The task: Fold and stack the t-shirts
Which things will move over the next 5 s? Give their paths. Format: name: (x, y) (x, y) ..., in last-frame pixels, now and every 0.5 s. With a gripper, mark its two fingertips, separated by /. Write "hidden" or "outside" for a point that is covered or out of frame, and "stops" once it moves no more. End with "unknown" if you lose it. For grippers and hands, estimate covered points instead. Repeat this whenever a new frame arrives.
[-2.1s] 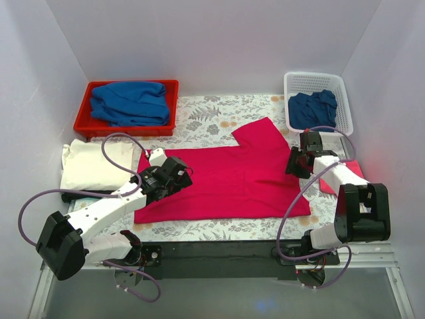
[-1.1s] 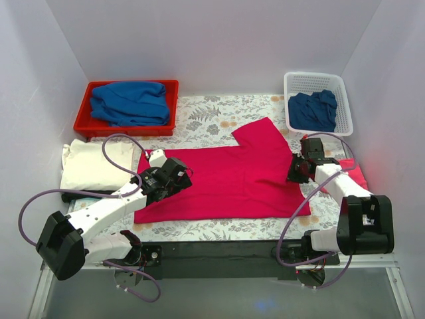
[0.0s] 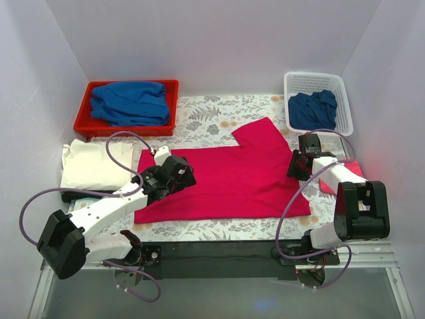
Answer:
robot's left gripper: (171, 187)/(192, 179) (200, 173)/(217, 170) (233, 166)/(244, 166) (246, 172)/(255, 173) (249, 172)/(251, 172) (248, 167)/(250, 167) (247, 162)/(248, 162) (243, 170)/(245, 170) (243, 170)/(244, 170) (240, 167)/(248, 168) (233, 170)/(248, 171)
robot's right gripper: (289, 176)/(295, 177) (288, 175)/(293, 177) (288, 175)/(292, 176) (288, 175)/(292, 176) (288, 175)/(292, 176) (289, 170)/(292, 171) (286, 171)/(290, 172) (285, 176)/(285, 176) (286, 168)/(286, 168) (284, 175)/(290, 176) (289, 168)/(297, 170)

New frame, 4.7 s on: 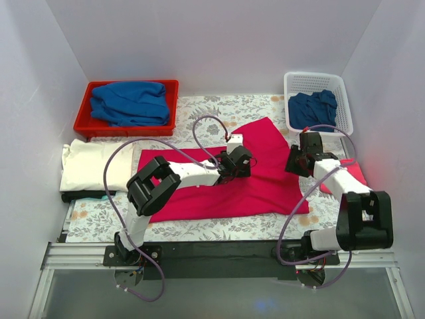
robot's left gripper: (234, 168)/(247, 169) (234, 183)/(249, 186) (232, 201)/(247, 205) (217, 207)/(232, 209) (200, 207)/(216, 207) (190, 189)/(209, 185) (190, 190)/(208, 187) (189, 189)/(207, 186) (198, 176)/(216, 174) (204, 175)/(222, 175) (204, 173)/(222, 172)
robot's right gripper: (287, 170)/(295, 172) (286, 180)/(293, 183) (282, 196)/(289, 198) (284, 200)/(290, 203) (296, 199)/(301, 202) (283, 181)/(288, 182) (282, 186)/(288, 187) (284, 186)/(284, 186) (286, 179)/(287, 179) (288, 184)/(291, 185) (286, 178)/(289, 178)

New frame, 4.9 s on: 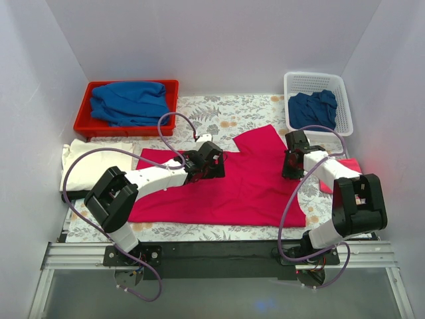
robot's left gripper: (204, 173)/(222, 172) (203, 174)/(221, 173) (203, 175)/(220, 174) (203, 175)/(220, 174) (203, 175)/(220, 174) (208, 175)/(224, 174) (239, 169)/(247, 169) (245, 177)/(249, 177) (244, 176)/(246, 176) (245, 170)/(246, 170) (237, 169)/(250, 170)
robot's right gripper: (286, 177)/(289, 178) (287, 176)/(291, 177) (288, 176)/(288, 176) (290, 168)/(290, 168) (287, 173)/(287, 173) (286, 170)/(287, 170) (289, 162)/(291, 163) (288, 167)/(290, 168) (288, 169)/(290, 169) (281, 176)/(283, 176) (278, 178)/(279, 178)

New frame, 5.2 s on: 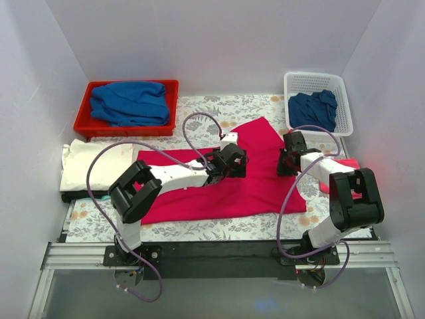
crimson t-shirt: (224, 179) (224, 179) (224, 179) (224, 179) (224, 181) (225, 186) stops
robot's left gripper: (227, 168)/(244, 169) (189, 187)/(207, 183) (173, 198)/(192, 192) (171, 201)/(190, 195) (171, 207)/(188, 198) (171, 210)/(188, 200) (165, 189)/(186, 177) (148, 161)/(161, 152) (142, 163)/(151, 156) (142, 159)/(147, 154) (144, 159)/(146, 157)
robot's right gripper: (280, 173)/(281, 174) (280, 181)/(283, 181) (275, 186)/(278, 187) (270, 191)/(273, 192) (271, 192)/(273, 193) (274, 203)/(277, 203) (277, 185)/(288, 188) (263, 170)/(283, 171) (262, 172)/(281, 173) stops

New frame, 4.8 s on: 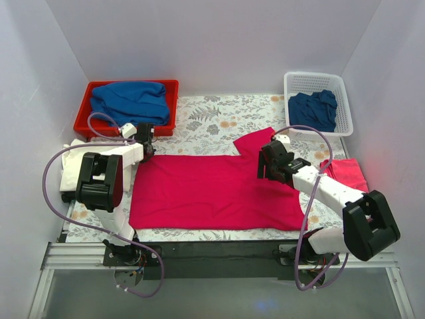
robot's left gripper: (144, 158)/(146, 156) (143, 167)/(144, 166) (143, 158)/(148, 153) (143, 159)/(149, 154) (142, 155)/(147, 150) (145, 152)/(148, 149) (145, 154)/(146, 154) (140, 157)/(141, 156) stops
robot's right gripper: (263, 173)/(280, 174) (261, 169)/(278, 170) (261, 169)/(277, 170) (261, 170)/(277, 170) (260, 172)/(276, 173) (260, 172)/(276, 173) (258, 161)/(274, 162) (265, 130)/(274, 130) (269, 124)/(274, 124) (271, 126)/(276, 126) (269, 129)/(276, 130)

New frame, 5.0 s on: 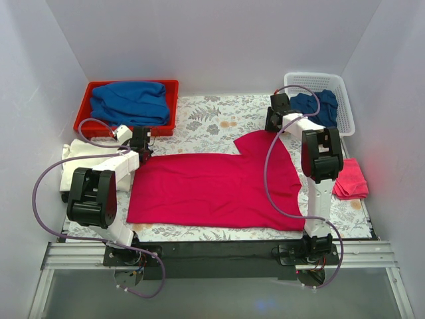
crimson t-shirt: (222, 185) (222, 185) (222, 185) (222, 185) (221, 185) (220, 184) (218, 186) (216, 192) (216, 199) stops
robot's left gripper: (141, 157)/(142, 156) (142, 158)/(143, 157) (142, 158)/(143, 157) (142, 158)/(143, 157) (142, 152)/(143, 151) (141, 144)/(142, 143) (137, 146)/(138, 145) (133, 156)/(134, 155) (133, 169)/(134, 168) (134, 185)/(135, 183) (133, 188)/(135, 182)
robot's right gripper: (269, 130)/(276, 130) (269, 128)/(276, 129) (270, 120)/(278, 121) (269, 128)/(275, 128) (273, 129)/(273, 129) (282, 121)/(282, 121) (292, 136)/(292, 136) (296, 158)/(296, 158) (300, 182)/(300, 182) (300, 192)/(300, 192) (294, 195)/(299, 196)

